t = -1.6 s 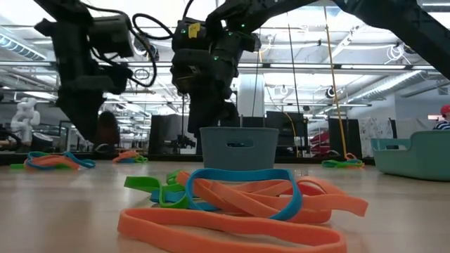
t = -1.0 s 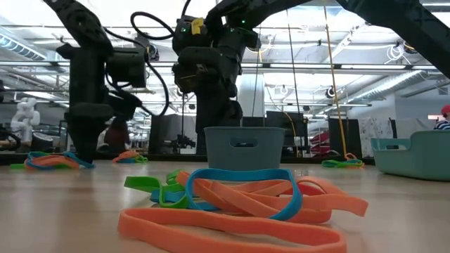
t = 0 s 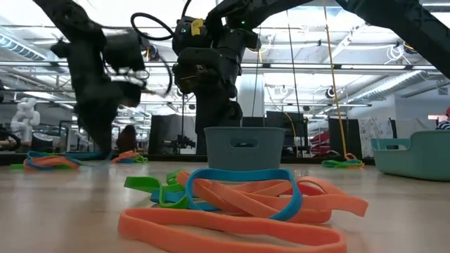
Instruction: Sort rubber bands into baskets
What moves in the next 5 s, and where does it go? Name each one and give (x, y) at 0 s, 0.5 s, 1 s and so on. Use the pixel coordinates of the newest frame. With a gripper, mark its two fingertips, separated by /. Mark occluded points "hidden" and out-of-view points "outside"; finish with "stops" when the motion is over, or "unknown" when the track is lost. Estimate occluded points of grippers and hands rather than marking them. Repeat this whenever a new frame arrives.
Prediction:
blue rubber band: (87, 155) (107, 103) (121, 60) (114, 47) (113, 28) (117, 25) (122, 37) (126, 45) (125, 48) (124, 52) (127, 58)
robot's left gripper: (108, 151)/(109, 151) (112, 98)/(112, 98) (133, 46)/(133, 46) (129, 39)/(129, 39) (127, 37)/(127, 37) (128, 44)/(128, 44) (132, 48)/(132, 48) (136, 53)/(136, 53) (137, 55)/(137, 55) stops
robot's right gripper: (200, 133)/(205, 137) (159, 79)/(164, 87) (136, 55)/(140, 64) (131, 49)/(135, 58) (126, 43)/(130, 53) (127, 45)/(130, 52) (141, 50)/(143, 59) (132, 41)/(135, 50) (130, 38)/(133, 48) (129, 33)/(132, 44) (131, 46)/(135, 55)

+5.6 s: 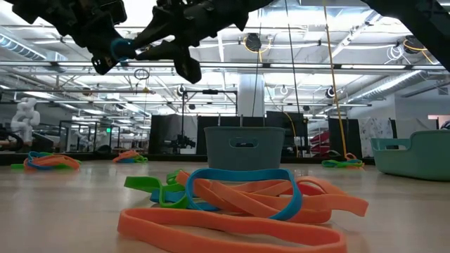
blue rubber band: (123, 51) (124, 53) (125, 56) (135, 64) (189, 85) (238, 123) (243, 145) stops
robot's left gripper: (135, 56)/(135, 56) (135, 56)/(135, 56) (135, 57)/(135, 56) (133, 63)/(130, 53) (118, 77)/(112, 56) (108, 92)/(104, 75) (109, 92)/(105, 75) (111, 91)/(108, 74) (81, 89)/(73, 64) (78, 97)/(73, 73) (140, 116)/(145, 105)
robot's right gripper: (133, 47)/(137, 56) (132, 37)/(135, 47) (130, 41)/(133, 50) (140, 55)/(140, 55) (193, 73)/(193, 73) (237, 122)/(237, 122) (247, 136)/(250, 139) (236, 95)/(240, 102) (230, 44)/(232, 54) (217, 30)/(219, 41) (241, 35)/(243, 43)

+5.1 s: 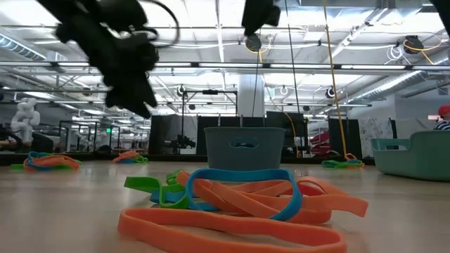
blue rubber band: hidden hidden hidden hidden hidden (204, 107) (202, 79) (199, 50) (197, 30) (194, 22) (197, 23)
robot's left gripper: (155, 120)/(162, 109) (201, 143)/(211, 137) (206, 164)/(217, 161) (210, 168)/(216, 167) (199, 142)/(199, 142) (198, 85)/(198, 85) (185, 34)/(185, 34) (192, 26)/(192, 26) (185, 32)/(185, 32) (190, 26)/(190, 26) (190, 21)/(190, 21)
robot's right gripper: (247, 26)/(249, 34) outside outside outside outside outside outside (191, 10)/(195, 21) (193, 15)/(197, 25) (193, 15)/(197, 26) (199, 22)/(202, 31)

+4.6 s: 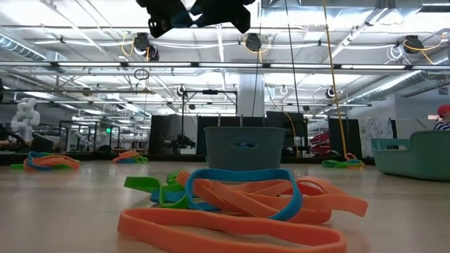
blue rubber band: (193, 20) (198, 23) (205, 27) (224, 76) (244, 125) hidden hidden hidden hidden hidden hidden
robot's left gripper: (190, 25)/(190, 25) (190, 21)/(190, 21) (190, 23)/(189, 17) (167, 26)/(163, 14) (148, 21)/(145, 9) (141, 39)/(137, 24) (74, 70)/(60, 52) outside outside outside outside
robot's right gripper: (194, 16)/(197, 26) (200, 23)/(203, 31) (202, 24)/(202, 24) (218, 64)/(218, 64) (237, 121)/(237, 122) (237, 126)/(240, 130) (224, 99)/(228, 108) (220, 73)/(220, 85) (226, 77)/(223, 86) (218, 78)/(219, 89) (218, 77)/(219, 88)

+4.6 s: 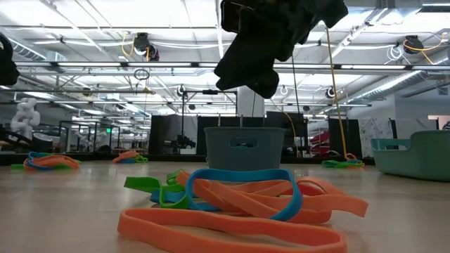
blue rubber band: hidden hidden hidden hidden (149, 71) (161, 57) (164, 51) (166, 48) (215, 88) (245, 119) (244, 136)
robot's left gripper: outside outside outside (56, 53)/(56, 53) (134, 66)/(134, 66) (146, 48)/(146, 48) (148, 44)/(148, 44) (153, 48)/(148, 41) (129, 92)/(120, 63) (142, 89)/(136, 61) (143, 89)/(136, 60)
robot's right gripper: (218, 77)/(219, 87) (216, 79)/(218, 89) (209, 73)/(211, 83) (182, 39)/(185, 50) (172, 25)/(178, 45) (162, 35)/(171, 69) (166, 47)/(171, 63) (169, 54)/(169, 54) (216, 90)/(216, 90) (247, 124)/(247, 124) (244, 124)/(248, 126)

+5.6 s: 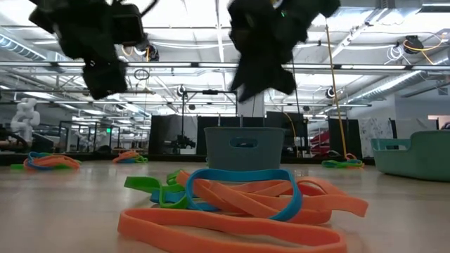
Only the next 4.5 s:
robot's left gripper: (119, 90)/(109, 61) (80, 71)/(57, 40) (73, 63)/(44, 27) (85, 53)/(58, 16) (95, 56)/(74, 23) (96, 56)/(78, 21) (98, 57)/(82, 23) (111, 64)/(102, 33) (114, 65)/(108, 36) (116, 65)/(108, 37)
robot's right gripper: (231, 91)/(238, 101) (204, 10)/(212, 30) (227, 16)/(232, 53) (236, 177)/(243, 182) (229, 146)/(236, 154) (250, 192)/(253, 192) (239, 181)/(239, 181) (244, 186)/(246, 186) (237, 180)/(238, 183) (234, 178)/(238, 183)

